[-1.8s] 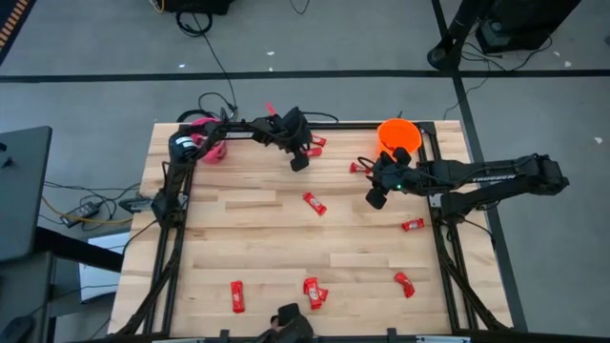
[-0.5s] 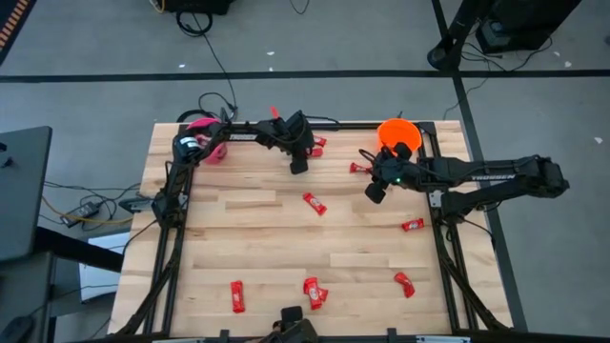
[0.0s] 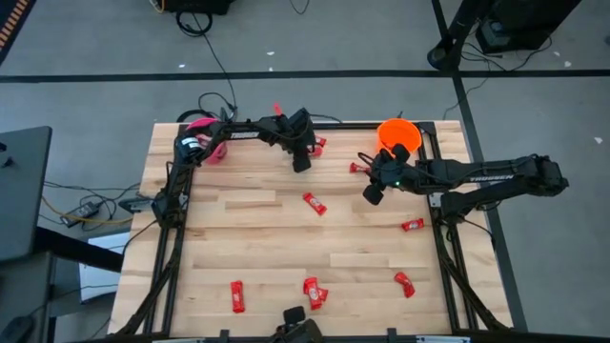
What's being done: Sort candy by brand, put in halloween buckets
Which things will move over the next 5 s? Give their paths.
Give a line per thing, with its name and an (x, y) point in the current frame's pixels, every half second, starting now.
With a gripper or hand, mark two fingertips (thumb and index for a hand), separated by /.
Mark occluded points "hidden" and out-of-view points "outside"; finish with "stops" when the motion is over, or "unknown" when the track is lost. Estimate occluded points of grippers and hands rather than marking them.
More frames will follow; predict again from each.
red candy bar: (314, 152) (332, 165) (344, 173) (344, 171) (324, 190) (319, 195) (320, 195) (322, 195) (323, 194) (325, 196) (335, 197)
robot's left gripper: (304, 150)/(307, 157) (327, 168)/(328, 175) (337, 170)/(338, 177) (338, 173)/(338, 180) (338, 172)/(338, 179) (321, 178)/(322, 185) (317, 187)/(320, 195) (319, 193)/(325, 207) (318, 188)/(322, 202) (320, 192)/(321, 198) (328, 195)/(329, 201)
robot's right gripper: (365, 172)/(369, 166) (359, 178)/(360, 171) (350, 182)/(350, 175) (348, 179)/(348, 172) (348, 180)/(348, 170) (347, 190)/(349, 180) (346, 193)/(349, 183) (347, 193)/(350, 184) (348, 195)/(351, 186) (347, 195)/(350, 185) (345, 203)/(345, 193)

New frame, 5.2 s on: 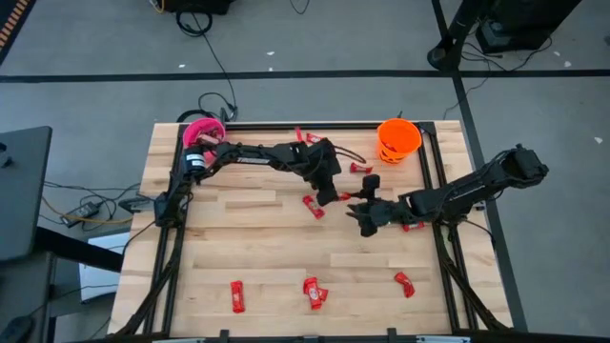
red candy bar: (341, 197) (346, 198) (350, 194) (368, 171) (391, 132) (394, 142) (394, 145) (395, 146) hidden hidden hidden
human hand: outside outside outside outside (282, 333)/(289, 317) (284, 329)/(296, 311) (282, 323)/(290, 305) (284, 317)/(293, 299) stops
robot's left gripper: (336, 194)/(337, 198) (348, 195)/(349, 198) (348, 186)/(349, 190) (324, 144)/(327, 152) (312, 134)/(315, 144) (316, 133)/(317, 143) (314, 129)/(313, 140) (309, 131)/(308, 143) (315, 129)/(312, 143) (315, 134)/(312, 146) (309, 141)/(308, 146)
robot's right gripper: (348, 205)/(348, 194) (351, 198)/(352, 189) (352, 194)/(352, 191) (364, 171)/(365, 168) (393, 142)/(395, 140) (395, 138)/(404, 133) (381, 149)/(392, 140) (377, 151)/(387, 141) (376, 154)/(385, 144) stops

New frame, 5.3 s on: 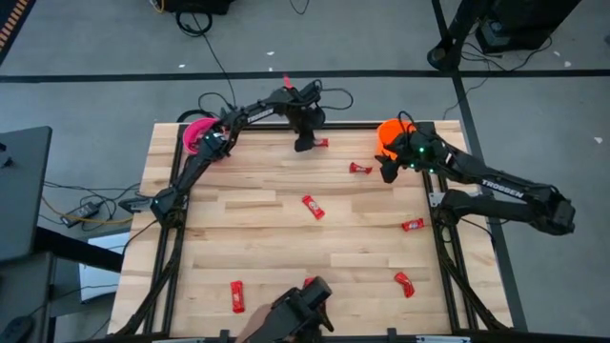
red candy bar: (318, 142) (337, 165) (346, 177) (355, 168) (366, 153) (393, 137) (404, 137) (400, 145) hidden hidden hidden
robot's left gripper: (313, 140)/(313, 145) (331, 158)/(329, 163) (339, 173)/(338, 177) (345, 175)/(344, 179) (346, 165)/(345, 172) (352, 159)/(351, 167) (361, 157)/(359, 172) (359, 160)/(358, 178) (359, 155)/(361, 170) (360, 167)/(360, 180) (360, 173)/(360, 178)
robot's right gripper: (375, 158)/(383, 148) (358, 170)/(362, 156) (349, 187)/(350, 173) (346, 179)/(347, 174) (364, 150)/(366, 148) (392, 137)/(394, 135) (396, 140)/(405, 136) (384, 144)/(397, 137) stops

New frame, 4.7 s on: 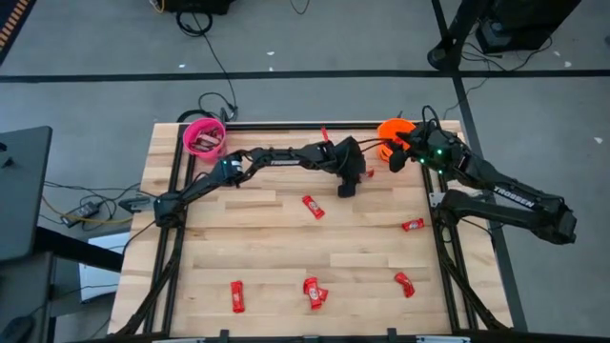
red candy bar: (363, 171) (360, 178) (358, 186) (357, 194) (358, 193) (364, 182) (376, 167) (389, 153) (397, 146) stops
robot's left gripper: (359, 171)/(359, 182) (356, 175)/(356, 178) (354, 188)/(353, 192) (356, 197)/(355, 201) (348, 199)/(347, 204) (340, 184)/(338, 191) (338, 169)/(337, 177) (318, 157)/(318, 165) (311, 189)/(311, 196) (315, 205)/(312, 213) (318, 196)/(311, 215)
robot's right gripper: (385, 141)/(395, 134) (384, 159)/(391, 151) (366, 197)/(368, 186) (359, 201)/(360, 190) (358, 202)/(358, 199) (371, 170)/(372, 167) (395, 140)/(398, 139) (395, 141)/(404, 136) (381, 157)/(388, 149) (373, 172)/(378, 163) (369, 180)/(374, 170)

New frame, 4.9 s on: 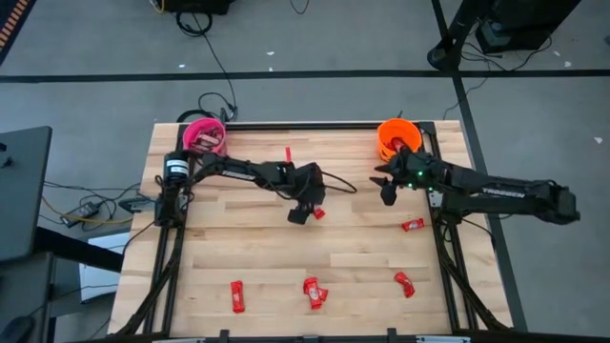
red candy bar: (314, 207) (314, 208) (312, 207) (327, 213) (337, 218) (340, 218) (347, 210) (361, 166) (396, 136) (407, 130) (400, 139)
robot's left gripper: (320, 194)/(314, 212) (314, 199)/(308, 214) (307, 201)/(306, 208) (320, 210)/(319, 217) (334, 213)/(333, 220) (337, 213)/(335, 220) (342, 210)/(341, 217) (340, 190)/(339, 198) (301, 196)/(301, 205) (291, 204)/(293, 214) (280, 226)/(282, 233)
robot's right gripper: (370, 179)/(375, 169) (366, 183)/(371, 174) (360, 185)/(365, 176) (349, 212)/(351, 200) (347, 224)/(346, 213) (339, 225)/(338, 217) (341, 213)/(341, 210) (363, 167)/(365, 165) (396, 141)/(399, 139) (400, 136)/(404, 134) (368, 147)/(372, 143)

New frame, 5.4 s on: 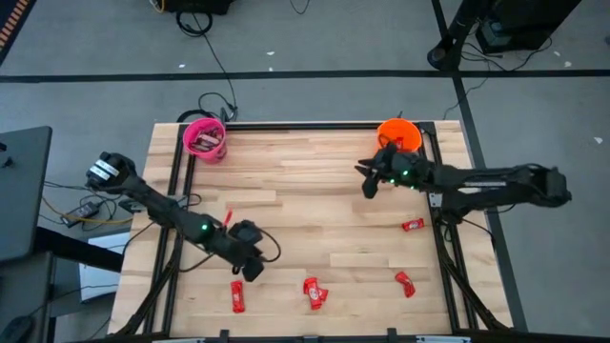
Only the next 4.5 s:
red candy bar: (237, 296) (237, 296) (237, 296) hidden hidden hidden hidden hidden (305, 272) (318, 267)
robot's left gripper: (264, 253)/(267, 259) (241, 277)/(245, 280) (238, 294)/(244, 296) (228, 291)/(234, 294) (227, 293)/(240, 299) (226, 295)/(247, 301) (238, 295)/(246, 298) (272, 279)/(276, 285) (302, 274)/(304, 280) (310, 264)/(312, 270)
robot's right gripper: (355, 167)/(359, 162) (329, 192)/(330, 186) (328, 212)/(330, 205) (329, 219)/(330, 212) (330, 222)/(330, 214) (330, 225)/(331, 218) (330, 225)/(331, 218) (319, 255)/(317, 247) (316, 265)/(313, 259) (319, 268)/(315, 259)

